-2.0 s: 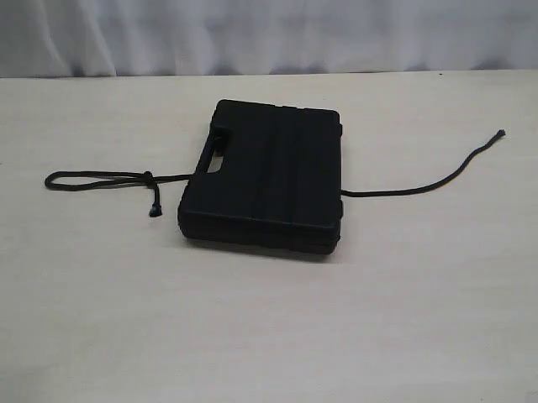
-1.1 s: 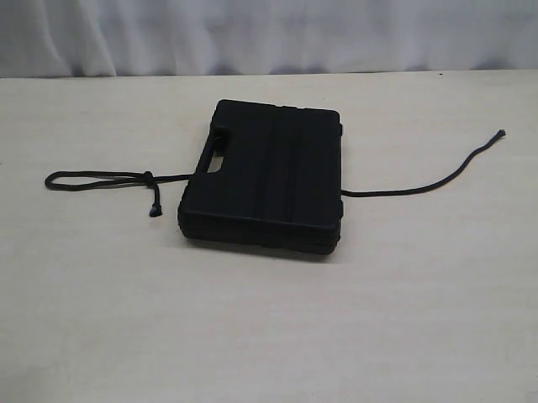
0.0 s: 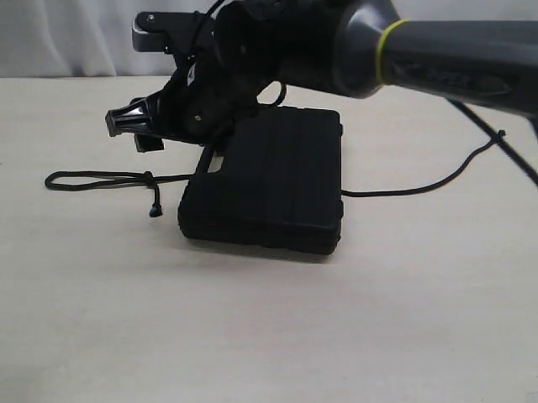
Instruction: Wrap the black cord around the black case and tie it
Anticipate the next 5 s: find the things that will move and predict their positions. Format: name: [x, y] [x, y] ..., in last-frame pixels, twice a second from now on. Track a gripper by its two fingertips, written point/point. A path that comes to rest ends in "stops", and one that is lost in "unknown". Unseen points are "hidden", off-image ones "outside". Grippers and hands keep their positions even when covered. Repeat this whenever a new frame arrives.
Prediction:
black plastic case: [266, 177] [266, 177] [266, 179] [328, 188] [328, 188] [328, 188] [326, 176] [328, 161] [368, 149] stops
black cord with knotted loop: [248, 182] [248, 182] [248, 182] [256, 206] [256, 206] [256, 206] [255, 207] [237, 229] stops
robot's right gripper: [139, 144]/[189, 136] [192, 185]/[235, 171] [268, 190]/[311, 178] [277, 185]/[317, 164] [228, 204]/[261, 177] [240, 213]/[269, 187] [257, 195]/[266, 188] [276, 117]/[293, 107] [351, 87]/[369, 79] [355, 98]/[378, 86] [345, 105]/[389, 80]

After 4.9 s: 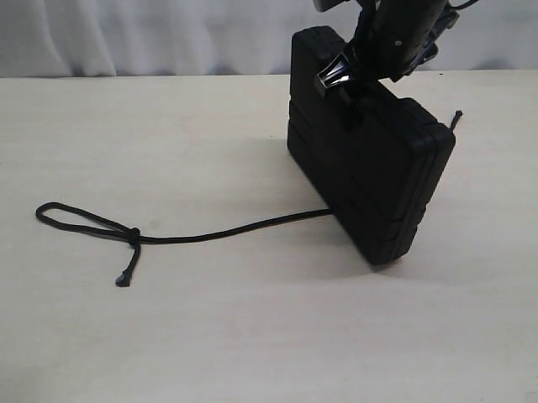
robot's left gripper: outside outside outside outside outside outside outside outside outside/[4, 142] [16, 209]/[50, 211] [10, 216]/[54, 218]
robot's right gripper: [345, 105]/[389, 80] [341, 104]/[385, 79] [339, 106]/[381, 80] [344, 62]/[389, 37] [400, 4]/outside [525, 10]/[533, 8] outside outside outside outside outside

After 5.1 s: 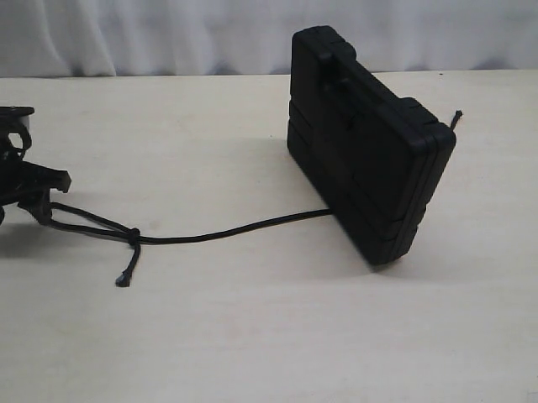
black cord with knotted loop: [235, 230] [235, 230] [241, 219] [256, 201] [296, 172] [308, 172] [313, 172] stops
robot's left gripper: [4, 220]/[49, 220] [31, 215]/[65, 215] [37, 212]/[46, 213] [168, 98]/[169, 97] [277, 58]/[278, 58] [322, 79]/[323, 79] [340, 76]/[341, 76] [342, 82]/[343, 83] [343, 81]/[344, 81] [343, 85]/[344, 85] [352, 90]/[353, 91]
robot's right gripper: outside outside outside [511, 99]/[518, 97] [450, 3]/[467, 1] outside [386, 13]/[419, 10] [381, 27]/[413, 23] [361, 56]/[391, 53] [364, 82]/[381, 79] [357, 82]/[372, 79]

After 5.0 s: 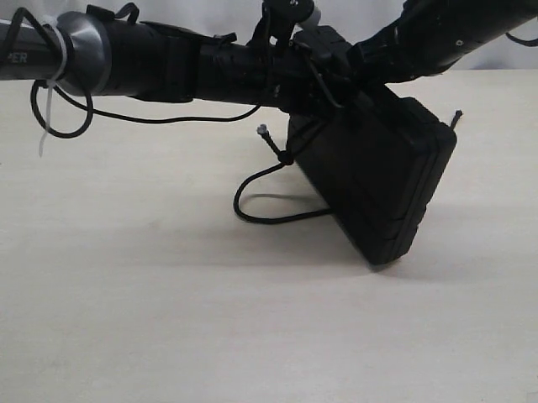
robot's left gripper: [352, 90]/[353, 91] [364, 83]/[365, 84] [348, 74]/[371, 92] [320, 74]/[348, 102] [294, 77]/[315, 105] [279, 107]/[295, 131] [297, 115]/[307, 131] [338, 97]/[339, 99] [340, 92]/[349, 104] [330, 97]/[343, 117] [330, 94]/[343, 112]
robot's right gripper: [357, 82]/[372, 79] [362, 82]/[377, 78] [362, 81]/[376, 77] [355, 81]/[359, 80] [356, 81]/[359, 80] [356, 81]/[359, 80] [356, 81]/[359, 80] [357, 81]/[360, 80] [352, 83]/[365, 80] [357, 54]/[389, 46] [361, 100]/[392, 96]

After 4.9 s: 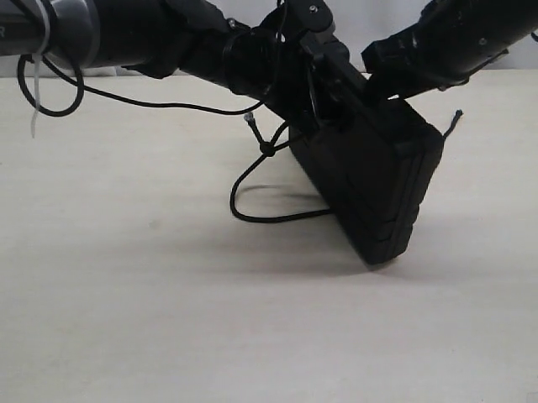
black cord with knotted loop: [311, 170] [308, 171] [308, 171] [303, 176] [301, 178] [301, 178] [301, 178] [301, 175] [300, 171] [300, 168] [309, 167]
robot's left gripper: [330, 94]/[343, 113] [338, 92]/[339, 93] [339, 83]/[340, 84] [299, 59]/[322, 89] [238, 112]/[253, 142] [254, 143]/[261, 176] [267, 154]/[274, 180] [278, 131]/[279, 134] [257, 136]/[258, 139] [254, 137]/[256, 140] [251, 142]/[252, 145]
robot's right gripper: [364, 99]/[395, 95] [368, 97]/[383, 94] [364, 98]/[379, 95] stops

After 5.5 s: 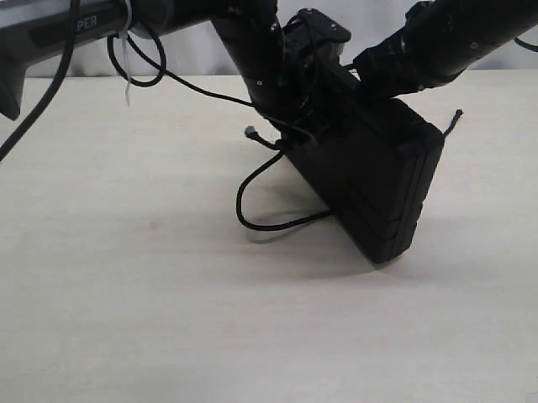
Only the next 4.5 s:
black plastic case: [361, 149] [369, 145] [375, 143] stops
black cord with knotted loop: [319, 167] [335, 159] [340, 154] [342, 154] [342, 154] [342, 154] [335, 158] [327, 164] [321, 169] [314, 175]
robot's left gripper: [303, 138]/[306, 140] [336, 131]/[338, 133] [343, 123]/[345, 126] [347, 121]/[350, 124] [347, 124]/[348, 127] [348, 122]/[350, 124] [339, 123]/[345, 131] [339, 89]/[356, 110] [354, 103]/[354, 103] [336, 116]/[336, 116]
robot's right gripper: [356, 99]/[371, 96] [361, 99]/[376, 96] [349, 84]/[388, 77] [443, 44]/[490, 49] [403, 56]/[419, 85] [390, 74]/[394, 83] [393, 44]/[394, 46] [379, 45]/[380, 46] [368, 60]/[376, 64] [397, 25]/[420, 29]

